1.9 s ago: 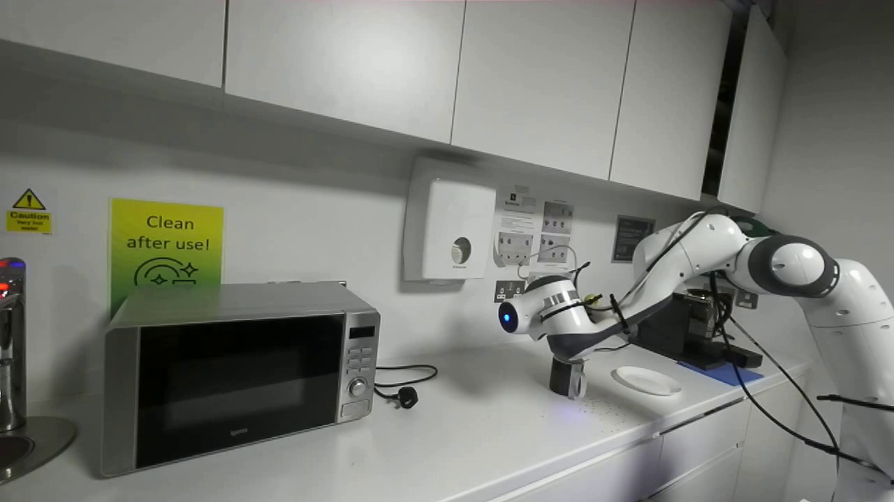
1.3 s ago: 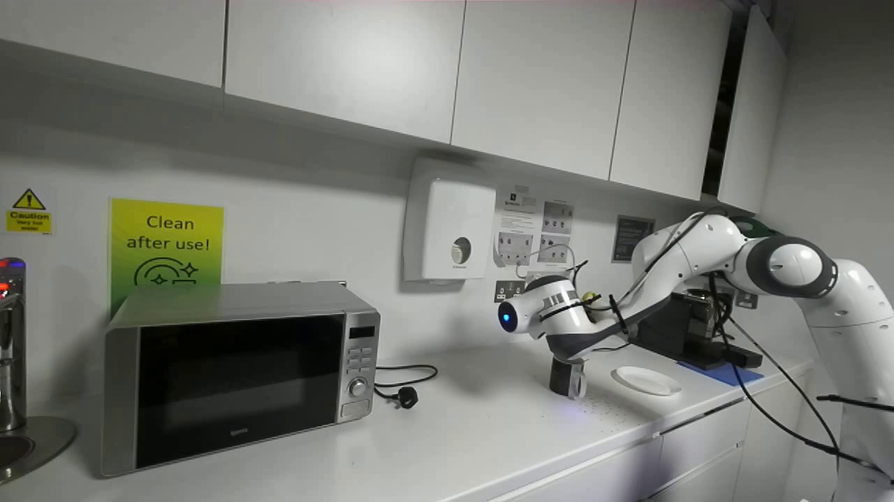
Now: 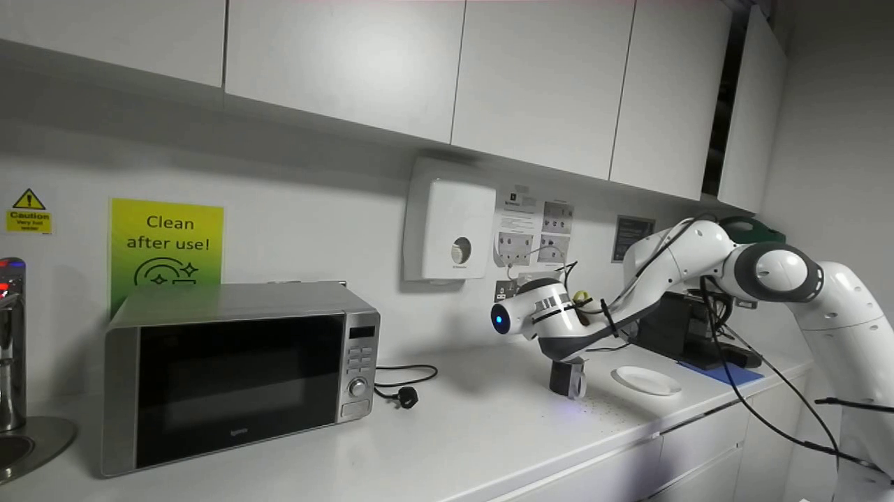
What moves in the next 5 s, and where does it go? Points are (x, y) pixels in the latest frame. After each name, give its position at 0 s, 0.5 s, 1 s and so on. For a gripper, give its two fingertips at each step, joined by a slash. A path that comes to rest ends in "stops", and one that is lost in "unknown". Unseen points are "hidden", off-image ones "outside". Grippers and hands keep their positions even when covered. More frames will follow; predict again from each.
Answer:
gripper: (574, 302)/(580, 302) (574, 302)/(579, 302) (574, 302)/(579, 302) (576, 305)/(582, 306) (581, 301)/(586, 303) (586, 296)/(591, 298) (592, 293)/(597, 296) (593, 296)/(597, 300) (594, 302)/(597, 306) (593, 309)/(595, 313) (584, 315)/(585, 319)

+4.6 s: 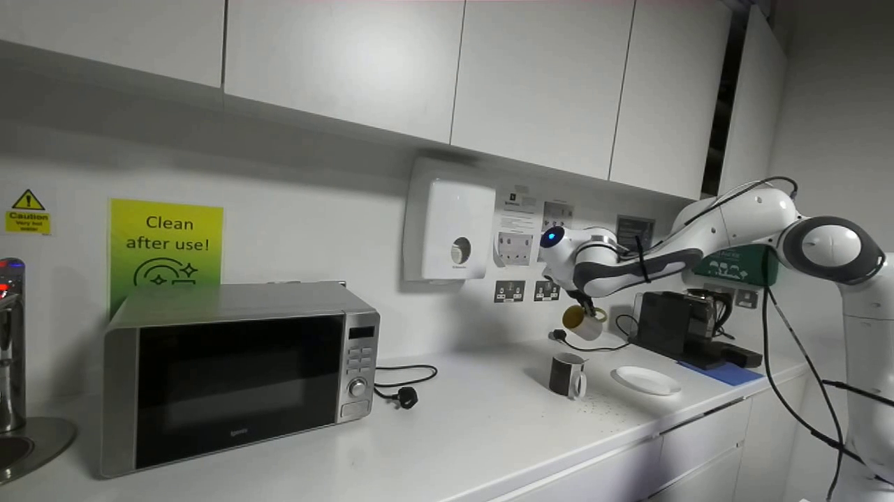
white mug with yellow interior: (584, 322) (581, 327) (579, 331) (579, 335) (586, 336) (582, 336) (581, 338) (584, 344) (585, 351) (583, 355) (580, 356)
gripper: (591, 310)/(593, 314) (583, 316)/(584, 320) (583, 323)/(583, 327) (595, 330)/(593, 334) (603, 332)/(601, 336) (598, 333)/(596, 336) (598, 336)/(596, 338) (600, 343)/(597, 344) (601, 350)/(599, 351) (600, 354)/(597, 356) (595, 354)/(593, 356)

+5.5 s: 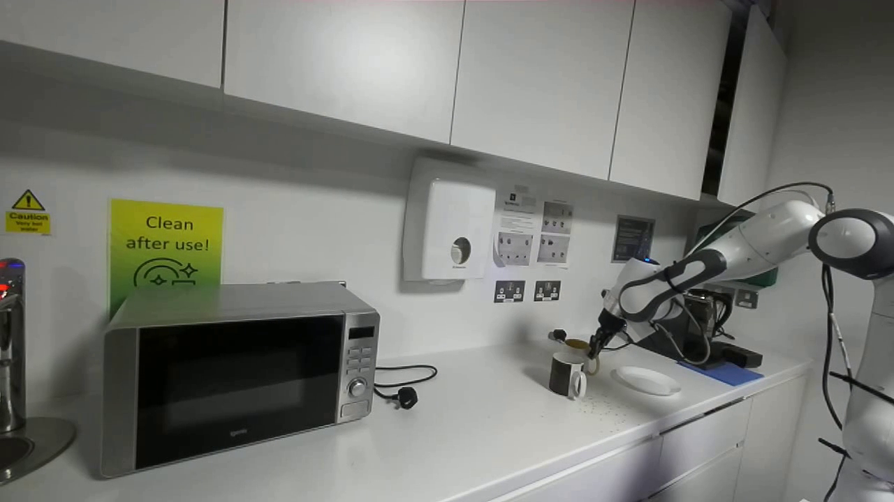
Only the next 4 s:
gripper: (592, 356)/(590, 358) (591, 359)/(589, 360) (591, 356)/(586, 359) (595, 348)/(583, 355) (596, 333)/(584, 342) (611, 325)/(600, 333) (631, 323)/(621, 331) (641, 316)/(629, 325) (640, 317)/(629, 326)

